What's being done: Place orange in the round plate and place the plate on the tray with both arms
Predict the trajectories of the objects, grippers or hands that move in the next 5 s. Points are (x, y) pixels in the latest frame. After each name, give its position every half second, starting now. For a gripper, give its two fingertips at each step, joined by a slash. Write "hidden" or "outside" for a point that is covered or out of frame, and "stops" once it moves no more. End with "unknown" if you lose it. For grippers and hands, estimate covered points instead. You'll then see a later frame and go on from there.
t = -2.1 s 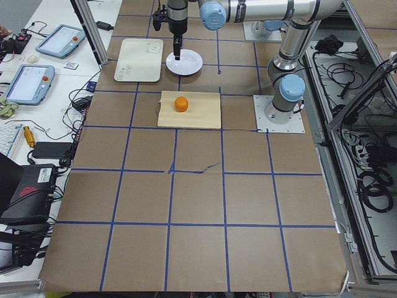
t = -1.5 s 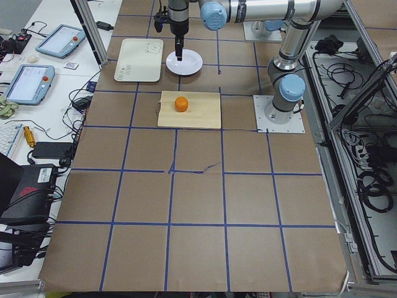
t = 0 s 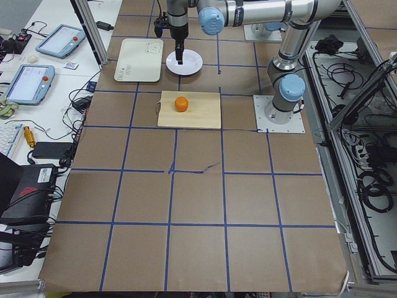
orange: (181, 104) (181, 104) (181, 104) (181, 104) (181, 104) (181, 104) (180, 104) (180, 98) (180, 81) (181, 64) (181, 57)
robot's left gripper: (181, 65)/(182, 52) (177, 79)/(179, 65) (178, 92)/(179, 78) (179, 101)/(178, 87) (179, 108)/(178, 94) (183, 111)/(182, 98) (185, 111)/(184, 100) (181, 109)/(179, 99) (173, 92)/(171, 83) (179, 68)/(177, 59) (190, 62)/(188, 54)

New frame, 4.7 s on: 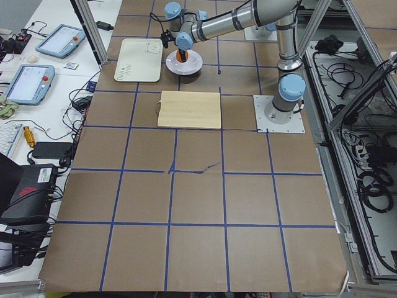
orange: (182, 56) (180, 58) (178, 60) (177, 62) (177, 62) (177, 62) (177, 62) (178, 63) (178, 64) (173, 64) (157, 64)
white round plate: (184, 62) (184, 62) (184, 62) (184, 62) (184, 62) (184, 62) (184, 62) (184, 63) (185, 64) (178, 61) (162, 61)
robot's left gripper: (185, 62)/(183, 54) (190, 63)/(188, 54) (181, 61)/(179, 50) (169, 73)/(167, 62) (169, 78)/(166, 66) (172, 71)/(168, 59) (179, 60)/(176, 46) (187, 59)/(187, 45) (190, 61)/(192, 48) stops
robot's right gripper: outside outside outside (168, 12)/(169, 6) (174, 39)/(175, 35) (180, 52)/(181, 50) (183, 57)/(185, 54) (185, 59)/(187, 56) (187, 60)/(187, 60) (181, 57)/(181, 56) (170, 52)/(171, 52)

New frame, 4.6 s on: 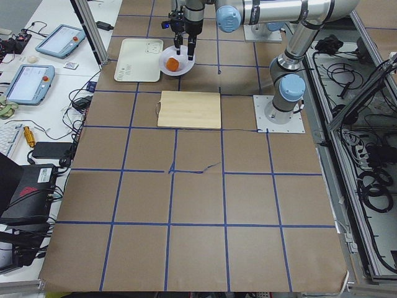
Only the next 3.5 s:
orange: (172, 64) (154, 64) (136, 65) (131, 63) stops
white round plate: (177, 60) (159, 62) (142, 63) (137, 62) stops
robot's right gripper: (179, 56)/(180, 56) (166, 51)/(166, 51) (144, 57)/(144, 56) (142, 56)/(142, 56) (140, 39)/(145, 35) (156, 11)/(159, 2) outside outside

